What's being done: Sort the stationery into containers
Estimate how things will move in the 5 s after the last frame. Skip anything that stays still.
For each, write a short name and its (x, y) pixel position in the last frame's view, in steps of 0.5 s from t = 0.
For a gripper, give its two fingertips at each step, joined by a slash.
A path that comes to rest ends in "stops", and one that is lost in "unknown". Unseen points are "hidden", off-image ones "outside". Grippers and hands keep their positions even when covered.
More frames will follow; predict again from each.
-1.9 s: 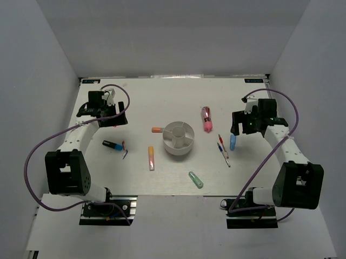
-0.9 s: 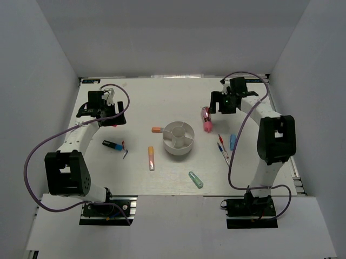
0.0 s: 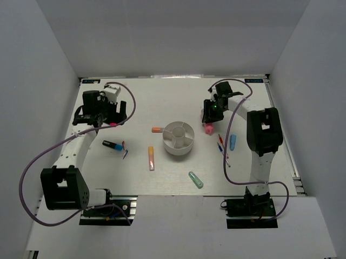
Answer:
clear tube with pink cap: (207, 121) (214, 115) (218, 120) (219, 128) (220, 135) (220, 137) (220, 139) hidden hidden (175, 112) (177, 116)
robot's left gripper: (111, 111)/(126, 116) (159, 87)/(162, 106) (209, 122)/(203, 138) (224, 138)/(215, 151) (226, 140)/(218, 151) (228, 140)/(223, 147) (228, 142)/(224, 149) (231, 142)/(227, 152) (184, 81)/(191, 87) (174, 99)/(180, 103) (177, 106)/(182, 111)
robot's right gripper: (203, 121)/(210, 122) (209, 116)/(215, 116) (213, 121)/(219, 123) (214, 126)/(220, 129) (213, 133)/(219, 137) (212, 136)/(218, 140) (209, 136)/(218, 142) (224, 113)/(235, 120) (236, 94)/(248, 98) (233, 101)/(244, 105) (232, 104)/(243, 108)

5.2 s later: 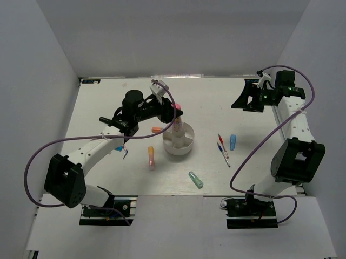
clear tube with pink cap: (177, 118) (178, 121) (178, 123) (179, 123) (178, 125) (179, 125) (178, 132) stops
robot's left gripper: (178, 106)/(183, 112) (179, 109)/(185, 114) (180, 112)/(185, 117) (181, 112)/(186, 117) (179, 115)/(184, 120) (179, 114)/(185, 119) (174, 106)/(184, 113) (137, 103)/(148, 111) (108, 106)/(114, 115) (108, 114)/(110, 123) (112, 120)/(112, 126)
robot's right gripper: (232, 106)/(243, 109) (232, 107)/(242, 110) (231, 109)/(241, 112) (230, 111)/(240, 114) (230, 113)/(240, 115) (231, 123)/(240, 124) (232, 124)/(241, 124) (232, 125)/(242, 124) (231, 130)/(240, 129) (229, 130)/(238, 130) (229, 131)/(238, 131)

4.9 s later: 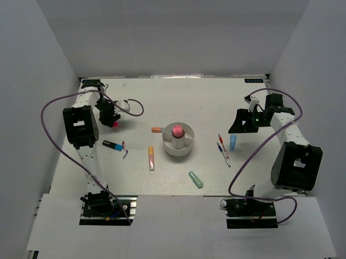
black highlighter with pink cap: (108, 122) (110, 126) (124, 110) (141, 107) (159, 109) (167, 115) (172, 119) (173, 121) (174, 125) stops
robot's left gripper: (111, 119)/(112, 127) (114, 125)/(114, 129) (127, 107)/(128, 111) (142, 103)/(143, 105) (161, 103)/(162, 106) (170, 112)/(171, 114) (175, 113)/(175, 115) (175, 113)/(176, 117) (166, 102)/(170, 107) (122, 133)/(126, 140) (110, 142)/(112, 151)

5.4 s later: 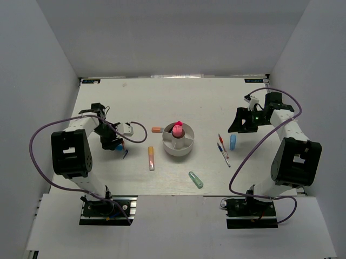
black highlighter with blue cap: (112, 145) (112, 146) (112, 147) (112, 148) (111, 149) (118, 132) (144, 123) (162, 116) (169, 114) (171, 118) (173, 125)
robot's left gripper: (113, 140)/(114, 149) (116, 145)/(115, 151) (114, 145)/(113, 155) (118, 145)/(116, 153) (117, 147)/(116, 152) (120, 141)/(120, 145) (148, 106)/(149, 111) (165, 111)/(165, 114) (171, 108)/(172, 111) (173, 111)/(174, 114) (174, 117)/(175, 121)

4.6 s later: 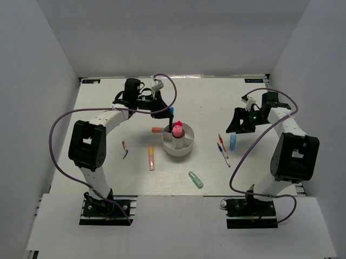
black highlighter with blue cap: (171, 119) (173, 126) (173, 126) (173, 126) (173, 126) (173, 126) (173, 126) (173, 126) (173, 126) (173, 126) hidden
translucent highlighter with orange cap: (163, 130) (163, 130) (163, 130) (163, 130) (163, 130) (163, 131) (160, 129) (156, 124) (157, 116) (158, 110) (159, 112)
robot's left gripper: (173, 113)/(174, 116) (173, 116)/(174, 120) (154, 94)/(158, 99) (151, 123)/(154, 128) (153, 128)/(155, 134) (156, 128)/(158, 135) (155, 130)/(156, 134) (146, 122)/(148, 125) (150, 108)/(152, 110) (152, 116)/(155, 115) (153, 118)/(156, 117)
robot's right gripper: (227, 131)/(235, 132) (227, 131)/(235, 132) (227, 132)/(235, 133) (227, 132)/(236, 132) (227, 132)/(236, 132) (227, 132)/(236, 132) (227, 131)/(236, 131) (231, 119)/(241, 117) (223, 103)/(232, 92) (181, 117)/(181, 104) (171, 125)/(169, 114)

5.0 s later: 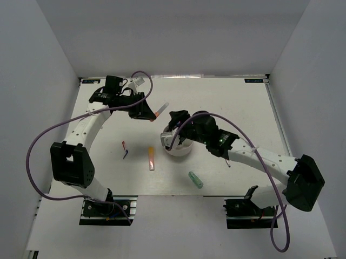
translucent highlighter with orange cap: (159, 112) (157, 109) (159, 111) (162, 112) (164, 112) (167, 108) (178, 107) (198, 92) (200, 104) (196, 119) (193, 122)
robot's left gripper: (153, 118)/(156, 117) (150, 116)/(153, 116) (152, 118)/(155, 118) (155, 119)/(158, 120) (156, 120)/(159, 120) (152, 118)/(162, 121) (144, 109)/(158, 108) (135, 100)/(147, 93) (135, 103)/(144, 96) (135, 106)/(146, 103) (134, 114)/(146, 112)
robot's right gripper: (171, 124)/(170, 113) (166, 117)/(165, 108) (164, 116)/(163, 108) (162, 118)/(161, 112) (160, 117)/(159, 115) (162, 113)/(162, 111) (172, 110)/(172, 108) (190, 94)/(193, 92) (203, 100)/(206, 100) (196, 116)/(198, 116) (192, 119)/(194, 118)

